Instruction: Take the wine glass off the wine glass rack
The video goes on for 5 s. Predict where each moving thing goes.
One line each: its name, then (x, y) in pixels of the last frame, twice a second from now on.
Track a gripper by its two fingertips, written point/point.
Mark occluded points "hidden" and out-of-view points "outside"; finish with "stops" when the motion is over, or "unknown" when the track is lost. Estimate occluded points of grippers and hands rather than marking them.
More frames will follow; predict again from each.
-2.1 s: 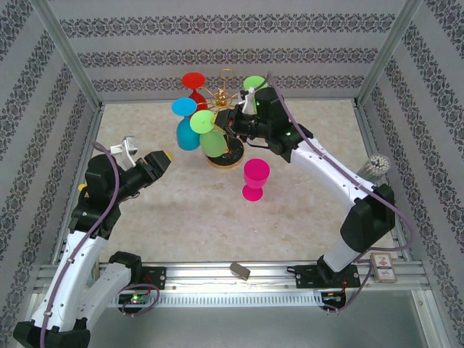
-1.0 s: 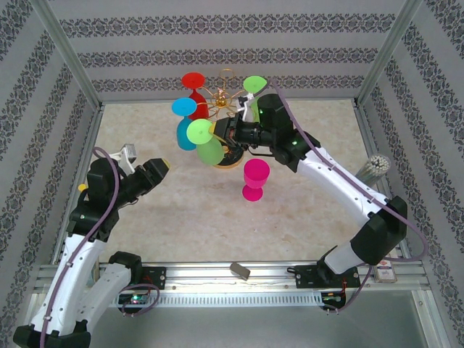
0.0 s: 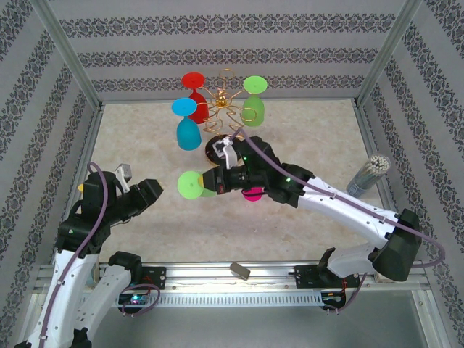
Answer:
robot's left gripper: (153, 194)/(162, 187) (156, 207)/(167, 197) (164, 214)/(175, 202) (169, 221)/(178, 209) (173, 215)/(180, 204) (176, 209)/(181, 202) (180, 206)/(180, 205) (182, 204)/(182, 204) (180, 199)/(181, 199) stops
robot's right gripper: (200, 181)/(200, 181) (199, 207)/(199, 206) (193, 213)/(193, 213) (189, 213)/(189, 213) (186, 213)/(186, 213) (183, 211)/(183, 211) (182, 213)/(182, 213) (182, 210)/(188, 201) (197, 204)/(205, 194) (210, 173)/(223, 164) (197, 176)/(208, 168)

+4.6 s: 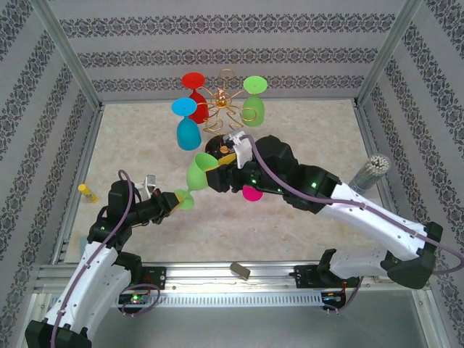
green plastic wine glass: (198, 178) (198, 177) (198, 177) (199, 178) (200, 181) (212, 188) (231, 210) (246, 219) (257, 214) (261, 210) (262, 211)
robot's left gripper: (182, 200)/(182, 199) (183, 197)/(183, 197) (183, 197)/(183, 197) (183, 197)/(183, 197) (180, 197)/(182, 194) (175, 197)/(179, 193) (173, 197)/(178, 193) stops
robot's right gripper: (205, 173)/(219, 164) (197, 175)/(207, 168) (197, 175)/(201, 172) (199, 173)/(199, 173) (202, 175)/(202, 175) (213, 185)/(213, 184) (229, 210)/(229, 210) (242, 219)/(242, 219) (255, 213)/(255, 213) (256, 207)/(256, 207) (253, 209)/(254, 209)

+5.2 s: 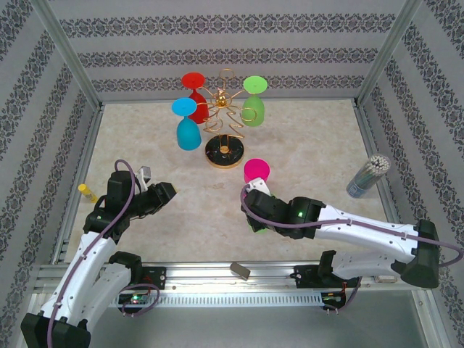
robot's left gripper: (172, 194)/(176, 190) (171, 194)/(176, 190) (167, 186)/(173, 182) (162, 158)/(169, 155) (162, 139)/(170, 136) stops
robot's right gripper: (252, 210)/(255, 209) (250, 209)/(261, 204) (264, 177)/(278, 174) (279, 121)/(292, 125) (273, 85)/(280, 92) (263, 81)/(268, 86) (261, 83)/(265, 87) (262, 83)/(264, 85) (261, 80)/(261, 80) stops

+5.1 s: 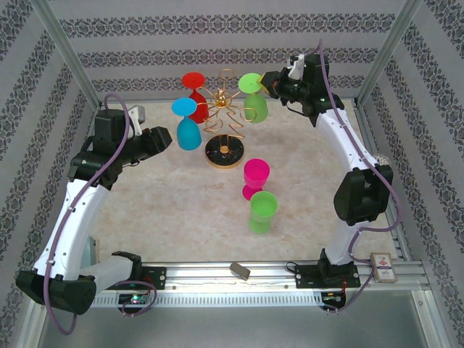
green plastic wine glass: (254, 99) (253, 99) (251, 100) (252, 102) (255, 106) (258, 110) (263, 115) (271, 121) (279, 127) (259, 151) (227, 181)
robot's left gripper: (161, 140)/(170, 136) (161, 140)/(169, 136) (161, 140)/(169, 137) (161, 140)/(169, 137) (159, 141)/(168, 137) (159, 143)/(167, 139) (158, 145)/(167, 141) (159, 145)/(167, 141) (158, 149)/(167, 145) (153, 166)/(162, 162) (147, 186)/(157, 182)
robot's right gripper: (259, 81)/(259, 81) (258, 80)/(258, 80) (254, 81)/(254, 81) (252, 84)/(252, 84) (252, 86)/(252, 87) (257, 91)/(257, 92) (273, 95)/(274, 95) (299, 98)/(299, 98) (296, 109)/(296, 109) (267, 144)/(267, 144) (224, 184)/(224, 184)

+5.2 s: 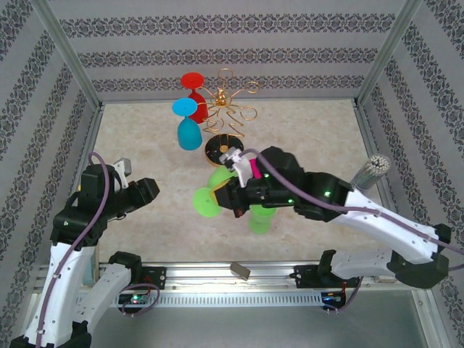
green plastic wine glass: (217, 190) (204, 197) (205, 188) (205, 182) (203, 179) (201, 175) stops
robot's left gripper: (148, 191)/(158, 186) (153, 197)/(163, 191) (163, 207)/(172, 200) (171, 206)/(178, 196) (175, 206)/(180, 195) (177, 201)/(180, 193) (177, 200)/(180, 194) (178, 199)/(180, 194) (179, 196)/(179, 196) stops
robot's right gripper: (212, 194)/(212, 193) (192, 208)/(193, 208) (192, 207)/(192, 207) (187, 207)/(187, 207) (184, 204)/(184, 204) (182, 202)/(182, 202) (182, 202)/(182, 202) (181, 202)/(181, 202) (181, 204)/(181, 203) (176, 207)/(180, 200) (187, 203)/(193, 195)

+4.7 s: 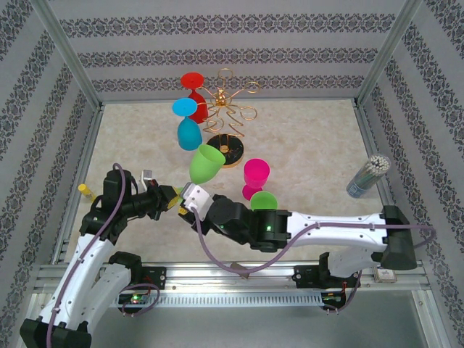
green plastic wine glass: (202, 170) (202, 173) (201, 174) (200, 174) (199, 174) (200, 174) (204, 175) (214, 182) (222, 185) (227, 184) (228, 183)
robot's left gripper: (180, 194)/(181, 194) (181, 195)/(181, 195) (182, 194)/(182, 194) (182, 193)/(182, 193) (181, 193)/(181, 193) (180, 194)/(181, 192) (176, 194)/(180, 189) (166, 195)/(171, 190) (161, 196)/(168, 191) stops
robot's right gripper: (180, 206)/(186, 198) (197, 196)/(204, 188) (212, 175)/(222, 167) (197, 170)/(207, 163) (198, 167)/(199, 166) (198, 167)/(198, 167) (205, 170)/(205, 169) (210, 181)/(210, 181) (212, 184)/(213, 184) stops

